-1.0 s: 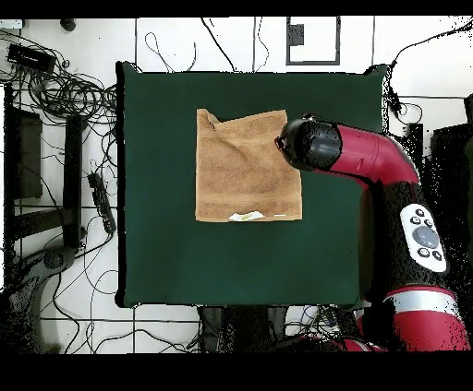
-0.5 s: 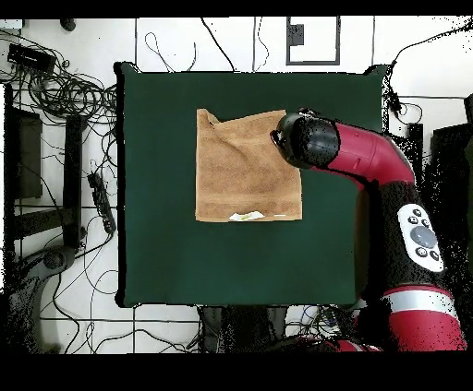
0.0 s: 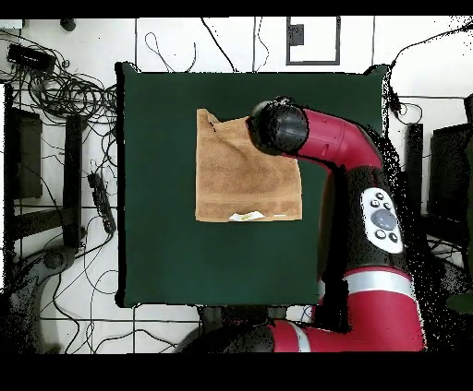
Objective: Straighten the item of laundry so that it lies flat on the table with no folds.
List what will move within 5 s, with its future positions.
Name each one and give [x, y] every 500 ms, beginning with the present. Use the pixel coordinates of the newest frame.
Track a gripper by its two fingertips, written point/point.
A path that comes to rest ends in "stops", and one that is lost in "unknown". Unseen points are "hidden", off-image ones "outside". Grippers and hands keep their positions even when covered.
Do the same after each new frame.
gripper: [269, 121]/[282, 111] [242, 92]/[256, 84] [245, 90]/[258, 83] [273, 99]/[287, 93] [301, 87]/[316, 80] [305, 80]/[320, 73] [305, 80]/[320, 73] [305, 79]/[321, 72] [305, 74]/[320, 67] [299, 78]/[314, 72] [293, 89]/[308, 83]

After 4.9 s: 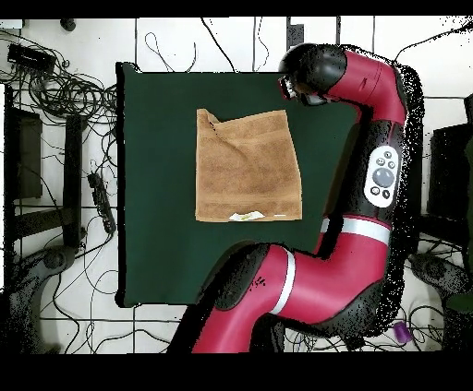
gripper: [293, 89]/[308, 83] [296, 95]/[311, 89] [291, 97]/[306, 93] [284, 104]/[299, 102] [280, 111]/[295, 110] [277, 113]/[292, 111] [276, 111]/[290, 110] [276, 108]/[290, 107] [279, 108]/[293, 107] stops

